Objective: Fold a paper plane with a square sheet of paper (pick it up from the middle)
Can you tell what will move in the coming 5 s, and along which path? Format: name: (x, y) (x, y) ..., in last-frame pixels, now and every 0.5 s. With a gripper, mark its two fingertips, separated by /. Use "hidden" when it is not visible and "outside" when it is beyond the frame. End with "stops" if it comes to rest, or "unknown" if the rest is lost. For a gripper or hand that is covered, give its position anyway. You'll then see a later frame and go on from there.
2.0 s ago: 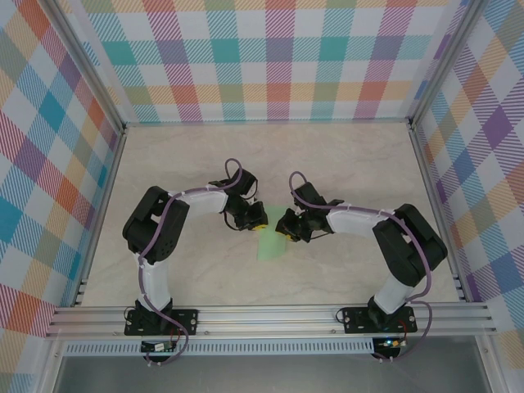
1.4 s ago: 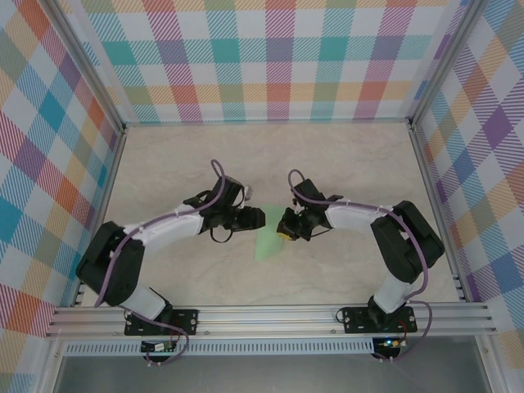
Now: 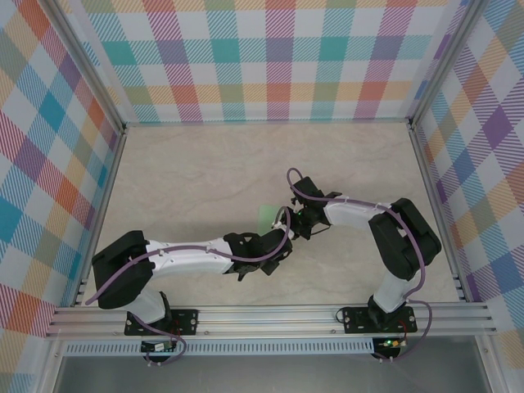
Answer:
robot's left gripper: (270, 249)/(273, 252) (271, 249)/(271, 249) (273, 245)/(273, 245) (271, 245)/(271, 245) (270, 244)/(270, 244) (271, 245)/(271, 245) (269, 244)/(274, 246) (269, 243)/(279, 248) (277, 246)/(287, 255) (278, 254)/(287, 268) (276, 248)/(283, 257)
robot's right gripper: (278, 233)/(280, 234) (281, 229)/(289, 234) (293, 223)/(297, 225) (279, 218)/(281, 219) (282, 217)/(286, 219) (285, 232)/(298, 244) (273, 227)/(285, 239) (272, 225)/(284, 237) stops

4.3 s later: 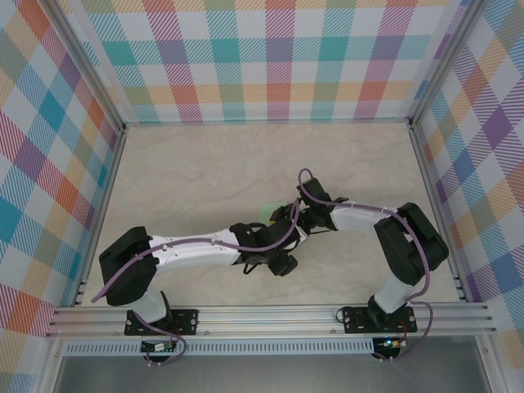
robot's left gripper: (280, 250)/(290, 263) (274, 248)/(283, 261) (279, 251)/(279, 251) (278, 244)/(278, 244) (275, 244)/(275, 244) (273, 249)/(273, 249) (278, 248)/(278, 248) (276, 245)/(276, 245) (274, 244)/(274, 244) (272, 243)/(272, 243) (269, 241)/(269, 241)
robot's right gripper: (271, 224)/(282, 236) (270, 223)/(281, 235) (271, 223)/(282, 235) (279, 223)/(292, 234) (284, 211)/(288, 213) (279, 220)/(281, 221) stops

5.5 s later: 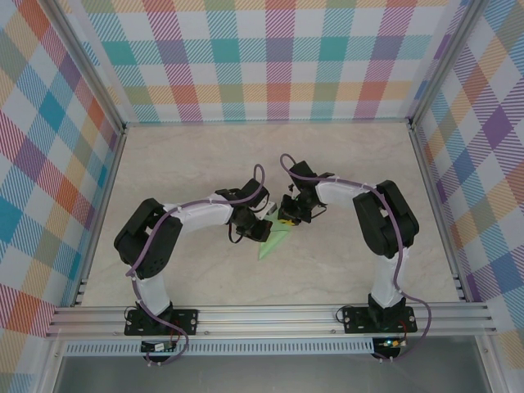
robot's right gripper: (281, 220)/(284, 221) (282, 219)/(285, 220) (283, 220)/(286, 221) (283, 220)/(286, 221) (283, 220)/(286, 221) (283, 220)/(286, 221) (283, 220)/(286, 221) (291, 205)/(293, 206) (274, 245)/(274, 245) (262, 251)/(262, 251) (260, 252)/(260, 252)

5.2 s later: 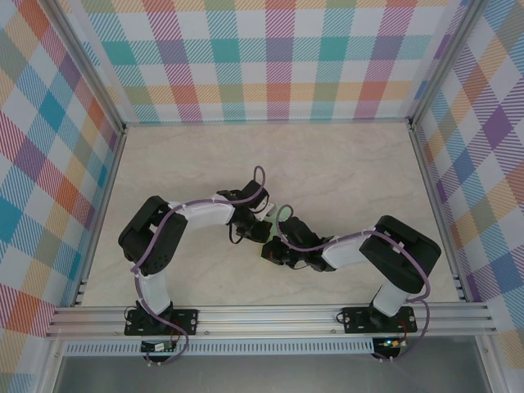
robot's right gripper: (261, 254)/(261, 254) (259, 253)/(259, 253) (260, 258)/(260, 258) (265, 245)/(265, 245) (268, 249)/(268, 249) (272, 241)/(272, 241) (275, 240)/(275, 240) (279, 236)/(279, 236) (283, 235)/(283, 235) (286, 227)/(286, 227) (288, 231)/(288, 231)

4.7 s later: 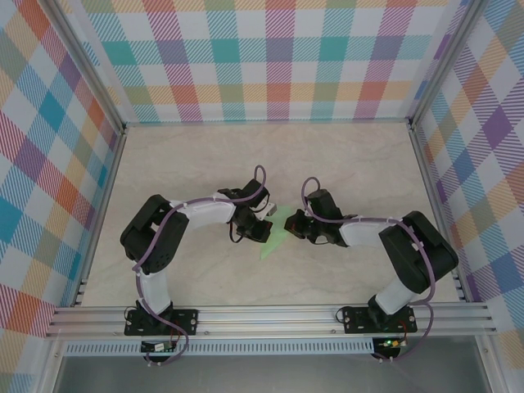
robot's left gripper: (265, 240)/(265, 240) (265, 240)/(265, 240) (265, 240)/(265, 240) (265, 240)/(265, 240) (265, 240)/(265, 240) (252, 228)/(261, 230) (273, 246)/(275, 245) (270, 254)/(272, 253) (264, 258)/(266, 258) (260, 254)/(262, 254) (266, 251)/(267, 251)

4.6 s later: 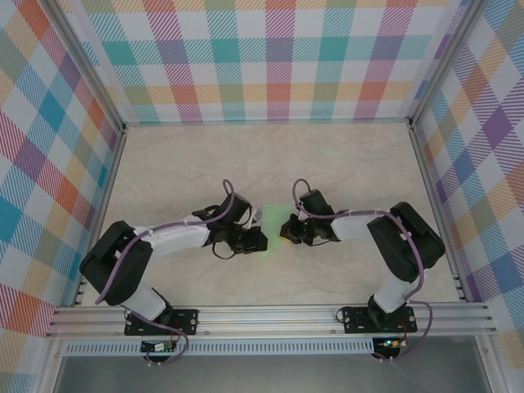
robot's left gripper: (264, 249)/(267, 249) (265, 251)/(266, 251) (265, 251)/(266, 251) (265, 251)/(266, 251) (263, 252)/(264, 252) (260, 242)/(264, 241) (258, 237)/(261, 236) (253, 237)/(256, 236) (253, 237)/(255, 237) (257, 228)/(261, 228) (262, 238)/(264, 238)
robot's right gripper: (281, 235)/(281, 235) (282, 233)/(282, 233) (271, 240)/(271, 240) (280, 233)/(280, 233) (296, 222)/(297, 222) (290, 225)/(298, 230) (286, 230)/(295, 236) stops

